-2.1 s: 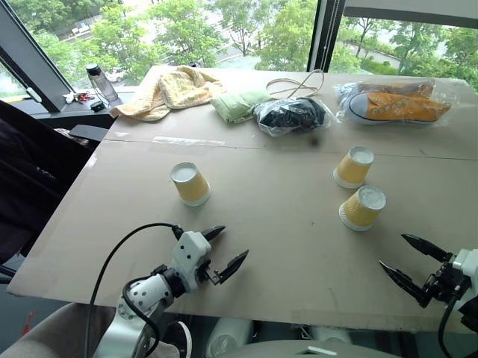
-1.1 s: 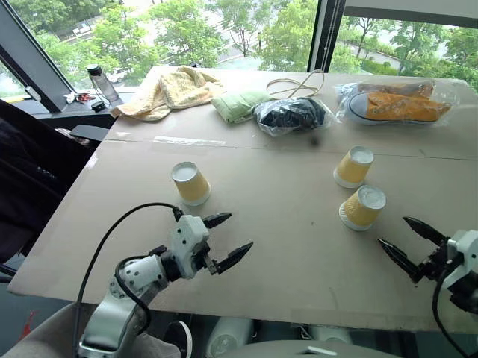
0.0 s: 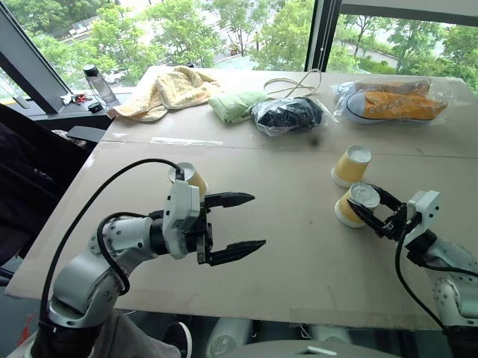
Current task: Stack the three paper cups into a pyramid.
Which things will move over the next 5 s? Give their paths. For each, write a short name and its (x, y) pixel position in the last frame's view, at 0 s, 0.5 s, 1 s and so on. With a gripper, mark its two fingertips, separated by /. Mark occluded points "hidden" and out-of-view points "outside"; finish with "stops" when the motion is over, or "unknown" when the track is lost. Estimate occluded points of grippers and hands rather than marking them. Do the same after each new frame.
yellow paper cup: (357, 205) (306, 181) (284, 176) stops
yellow paper cup: (350, 166) (350, 166) (350, 166) (346, 165) (345, 164) (338, 167) (315, 179) (310, 178) (313, 179) (327, 180) (326, 179)
left gripper: (255, 197)/(266, 241) (234, 189)/(250, 227) (223, 176)/(243, 209) (239, 162)/(260, 193) (249, 155)/(269, 186) (250, 160)/(270, 191) (242, 177)/(261, 207) (242, 175)/(262, 205) (230, 175)/(254, 201) (187, 179)/(224, 194) (236, 199)/(259, 231)
right gripper: (367, 184)/(347, 199) (315, 161)/(293, 176) (300, 144)/(277, 162) (344, 131)/(313, 148) (364, 140)/(333, 151) (354, 151)/(327, 159) (328, 162)/(303, 175) (322, 159)/(297, 174) (324, 158)/(301, 180) (335, 157)/(316, 187) (342, 160)/(319, 180)

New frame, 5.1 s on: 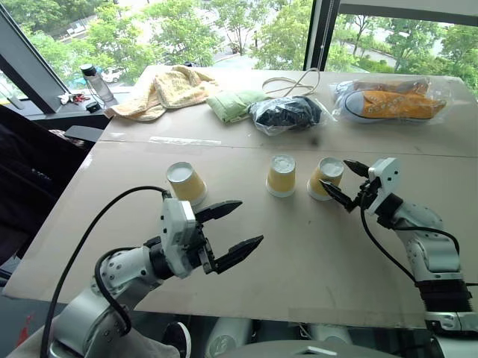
yellow paper cup: (326, 179) (320, 180) (313, 181) (311, 182) (311, 182) (311, 182) (311, 182) (312, 182) (316, 183) (311, 182) (311, 182)
yellow paper cup: (187, 183) (187, 183) (187, 183) (187, 183) (187, 183) (189, 183) (189, 183) (198, 175) (271, 126) (297, 135) (301, 147)
left gripper: (243, 202)/(264, 236) (241, 202)/(259, 237) (234, 197)/(253, 231) (234, 193)/(253, 228) (223, 188)/(245, 219) (155, 170)/(194, 177) (163, 168)/(197, 174) (182, 156)/(207, 162) (263, 98)/(285, 115) (292, 104)/(314, 126) (297, 115)/(321, 141)
right gripper: (343, 160)/(319, 179) (335, 162)/(311, 178) (327, 164)/(304, 178) (327, 155)/(304, 172) (328, 147)/(308, 170) (324, 158)/(312, 198) (325, 160)/(313, 202) (331, 166)/(317, 205) (357, 166)/(340, 200) (364, 171)/(344, 204) (365, 176)/(344, 208)

